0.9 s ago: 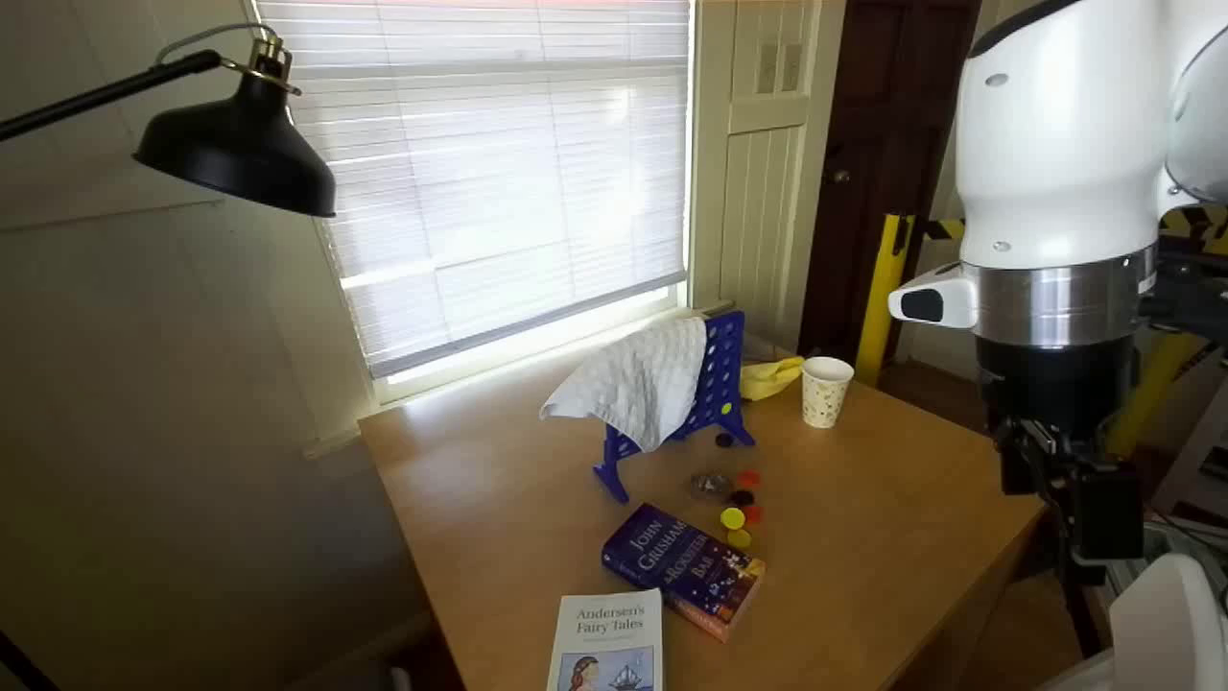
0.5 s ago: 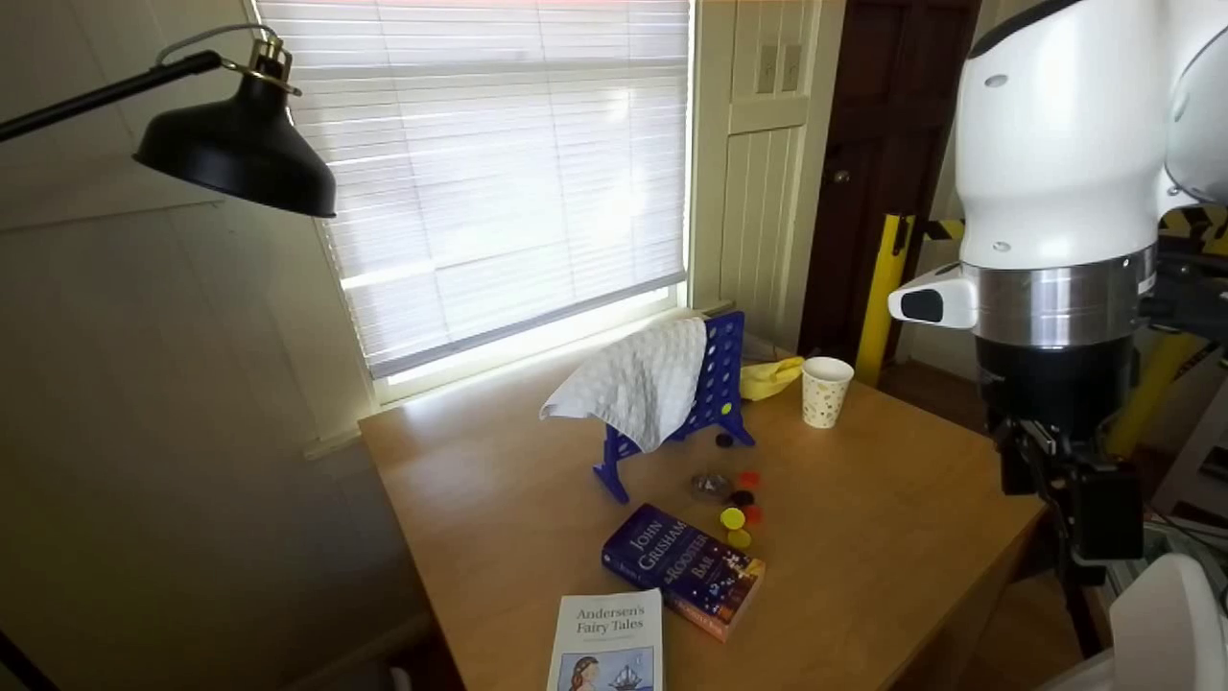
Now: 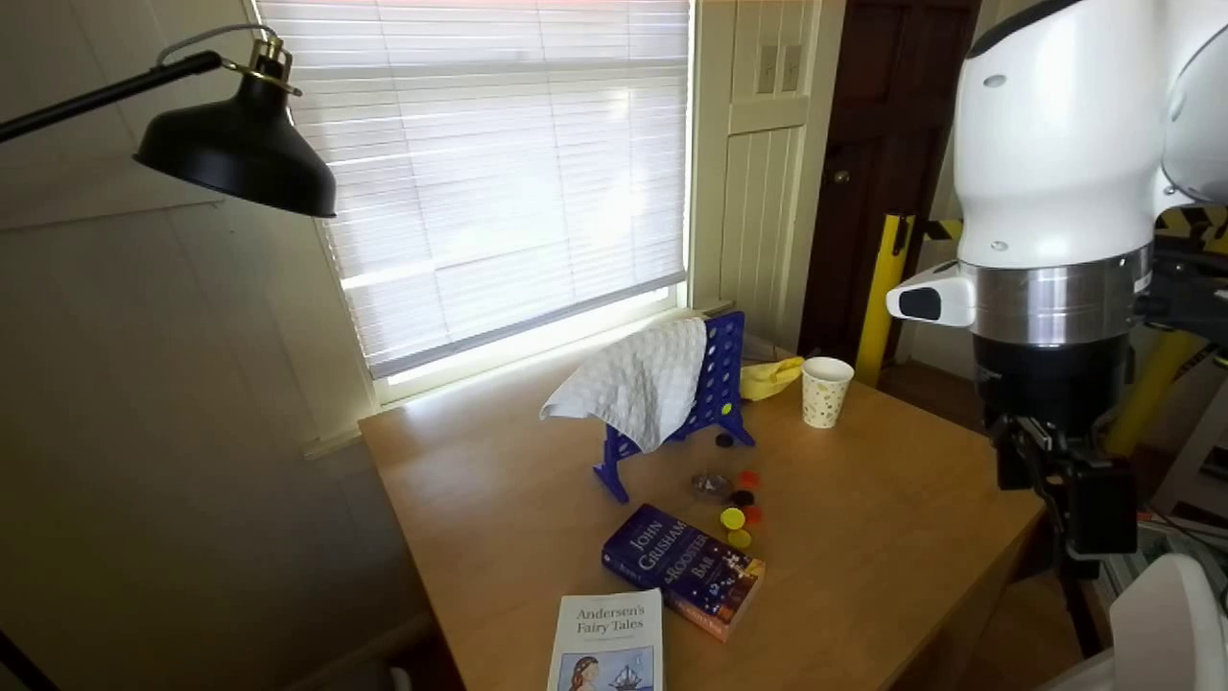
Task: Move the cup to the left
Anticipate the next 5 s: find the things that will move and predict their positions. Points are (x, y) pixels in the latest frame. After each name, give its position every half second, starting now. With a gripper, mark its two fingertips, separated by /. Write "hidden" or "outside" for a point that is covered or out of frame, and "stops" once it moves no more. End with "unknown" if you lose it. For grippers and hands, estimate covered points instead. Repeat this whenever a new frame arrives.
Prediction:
white patterned paper cup: (825, 392) (825, 392) (825, 392) (825, 392) (825, 392) (825, 392) (825, 392) (822, 378) (836, 356) (826, 372) (814, 401)
gripper: (1013, 484)/(1067, 565) (940, 379)/(962, 423) (888, 327)/(879, 352) (861, 335)/(838, 357) (854, 360)/(823, 380) (833, 362)/(807, 378) (821, 375)/(809, 382) (810, 370)/(809, 371) (832, 341)/(832, 343) (834, 361)/(835, 363) (829, 404)/(830, 406)

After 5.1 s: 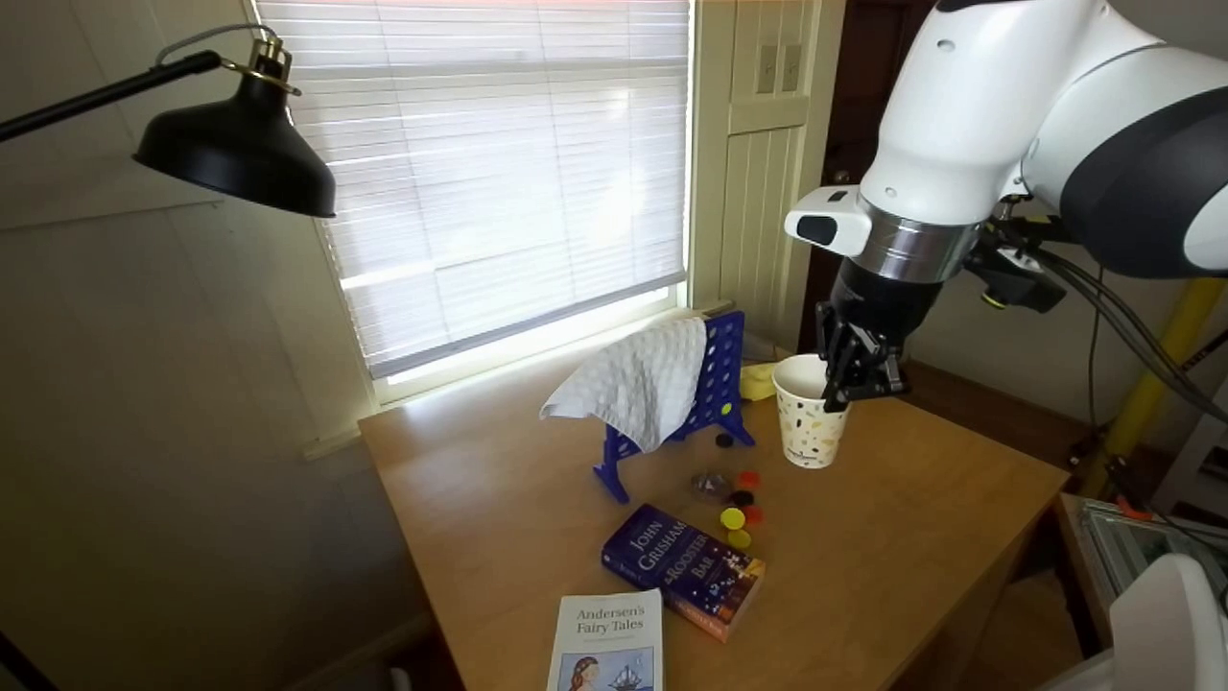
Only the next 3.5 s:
white patterned paper cup: (812, 409) (761, 434) (660, 448) (594, 471) (574, 499) (555, 523) (555, 536) (555, 536)
gripper: (829, 403)/(830, 406) (780, 429)/(782, 431) (662, 455)/(662, 458) (595, 465)/(595, 468) (573, 502)/(573, 504) (556, 527)/(556, 529) (558, 537)/(559, 547) (562, 475)/(567, 523)

